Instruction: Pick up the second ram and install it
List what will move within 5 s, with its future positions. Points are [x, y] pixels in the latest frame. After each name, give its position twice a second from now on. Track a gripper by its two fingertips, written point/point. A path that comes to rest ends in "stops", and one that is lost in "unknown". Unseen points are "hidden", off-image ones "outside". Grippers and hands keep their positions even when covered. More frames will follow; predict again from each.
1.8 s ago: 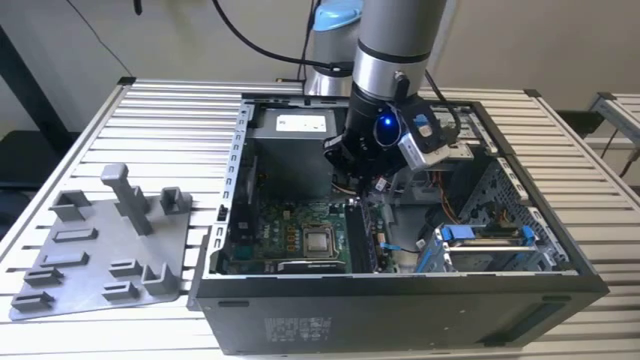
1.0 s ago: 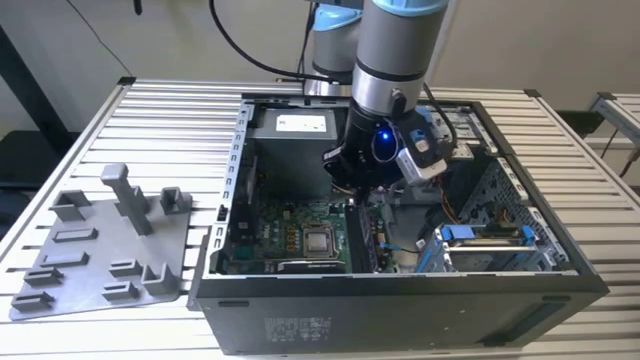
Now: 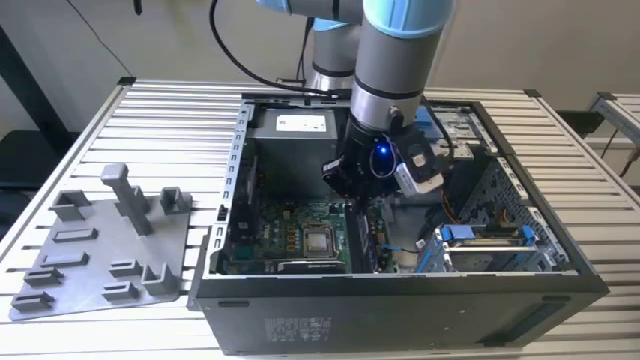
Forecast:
gripper: [362, 208]/[359, 209] [361, 213]/[359, 213] [361, 216]/[358, 216] [360, 218]/[358, 218] stops

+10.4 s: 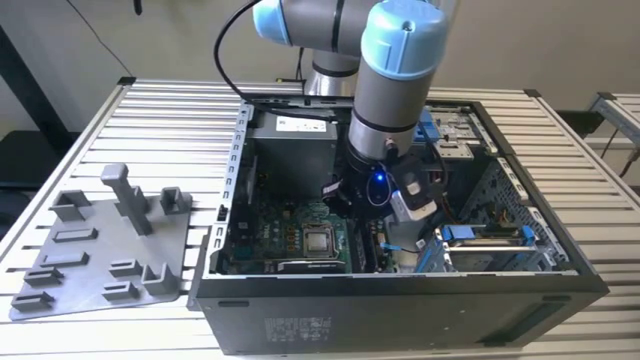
gripper: [360, 228]/[358, 228] [360, 228]/[358, 228] [360, 228]/[358, 228] [360, 228]/[357, 228] [360, 228]/[357, 228] [360, 229]/[357, 229] [360, 228]/[356, 228] [364, 228]/[352, 229] [365, 223]/[353, 223] [367, 214]/[355, 214] [368, 210]/[356, 210]

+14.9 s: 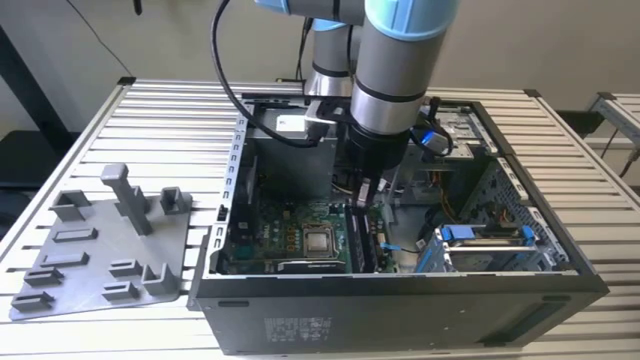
gripper: [360, 211]/[360, 212] [359, 212]/[359, 212] [359, 212]/[359, 213] [359, 213]/[359, 213] [359, 213]/[359, 213] [360, 219]/[360, 219] [360, 223]/[360, 223] [360, 225]/[360, 226] [360, 229]/[360, 229] [360, 232]/[360, 233] [359, 235]/[359, 236]

